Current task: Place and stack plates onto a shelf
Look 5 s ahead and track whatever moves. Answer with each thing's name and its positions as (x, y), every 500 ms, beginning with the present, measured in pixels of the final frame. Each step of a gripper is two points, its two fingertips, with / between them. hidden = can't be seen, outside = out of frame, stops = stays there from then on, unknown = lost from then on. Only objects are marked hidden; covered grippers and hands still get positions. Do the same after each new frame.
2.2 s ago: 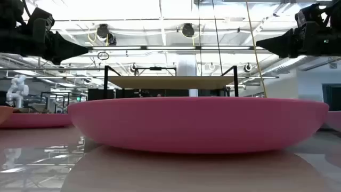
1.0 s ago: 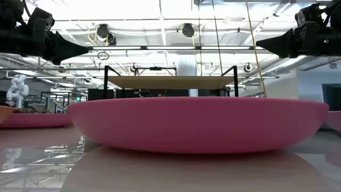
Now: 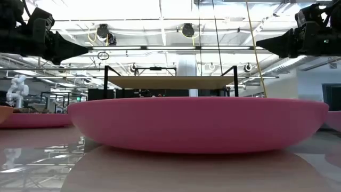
purple plate: (334, 121) (334, 121) (334, 121) (334, 121) (334, 121) (334, 121) (334, 121) (334, 121) (334, 121) (335, 120) (283, 87)
robot's right gripper: (257, 44)/(257, 44) (257, 44)/(257, 44) (258, 38)/(258, 38) (258, 33)/(258, 33) (243, 31)/(243, 31) (240, 32)/(240, 32) (243, 35)/(241, 40) (269, 74)/(259, 84) (319, 75)/(295, 87) outside/(335, 133) outside

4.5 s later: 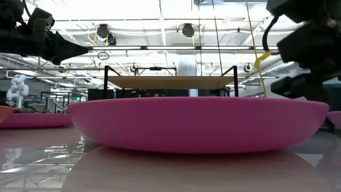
purple plate: (335, 120) (283, 87) (231, 54) (180, 20) (162, 40) (155, 59) (157, 67) (154, 69) stops
robot's right gripper: outside/(335, 133) outside (265, 63)/(265, 64) (198, 35)/(198, 35) (174, 47)/(174, 47) (167, 64)/(168, 65) (167, 60)/(169, 63) (165, 46)/(166, 47) (164, 10)/(166, 12) outside outside

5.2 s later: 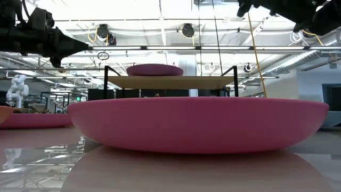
orange plate: (5, 114) (5, 114) (5, 114) (5, 114) (5, 114) (3, 114) (15, 81) (83, 17) (143, 20) (160, 43) (157, 55)
robot's left gripper: (89, 47)/(89, 47) outside (76, 66)/(76, 66) (16, 105)/(3, 103) (22, 111)/outside (8, 130)/outside (15, 102)/(14, 101) (106, 28)/(106, 28) (132, 24)/(132, 24) (142, 52)/(143, 52) (136, 60)/(137, 60)
robot's right gripper: outside outside outside outside outside outside outside outside outside outside/(211, 3) outside/(211, 5)

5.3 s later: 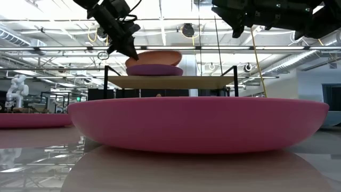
purple plate: (155, 70) (154, 70) (153, 70) (151, 70) (147, 70) (144, 70) stops
orange plate: (153, 60) (153, 67) (153, 67) (150, 67) (147, 67) (144, 67) stops
robot's left gripper: (136, 60)/(137, 59) (142, 53)/(144, 51) (171, 45)/(173, 43) (184, 65)/(187, 63) (178, 72)/(181, 72) (173, 62)/(175, 62) (135, 28)/(136, 27) (111, 17)/(112, 13) (107, 16)/(105, 10) (107, 19)/(105, 13) (107, 21)/(105, 16)
robot's right gripper: outside/(211, 7) (212, 3)/(210, 9) (212, 2)/(210, 8) (212, 2)/(210, 8) (212, 3)/(210, 9) (212, 4)/(210, 10) (211, 5)/(210, 12) (205, 13)/(203, 18) (221, 39)/(218, 44) (211, 94)/(207, 92) (217, 119)/(209, 113)

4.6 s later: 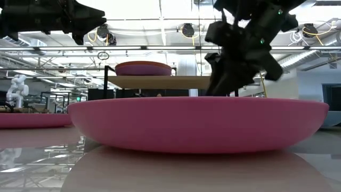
black plate: hidden hidden hidden (158, 60) (149, 18) (144, 27) (139, 46) (144, 58) (143, 64) stops
robot's left gripper: (107, 19)/(105, 14) (107, 22)/(105, 16) (108, 26)/(107, 20) (109, 25)/(108, 20) (109, 22)/(108, 17) (109, 21)/(108, 16) (109, 22)/(108, 17) (109, 23)/(108, 18) (109, 24)/(108, 19) (111, 21)/(106, 21) (99, 28)/(81, 37)
robot's right gripper: (210, 101)/(205, 98) (211, 123)/(203, 118) (196, 124)/(195, 123) (167, 56)/(167, 56) (152, 23)/(152, 23) (145, 31)/(145, 31) (143, 47)/(143, 47) (144, 53)/(144, 51) (141, 44)/(143, 39) outside outside

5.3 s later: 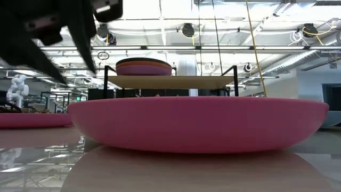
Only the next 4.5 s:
pink plate: (198, 123) (200, 120) (193, 85) (159, 18) (150, 38) (144, 60) stops
robot's left gripper: (92, 71)/(68, 83) (111, 108)/(88, 119) (121, 117)/(120, 118) (128, 27)/(128, 28) (129, 42)/(129, 42) (129, 59)/(127, 60) (133, 54)/(130, 55) (134, 10)/(131, 9) outside outside
robot's right gripper: outside outside outside outside outside outside outside outside (219, 17)/(216, 24) (267, 103)/(263, 103)

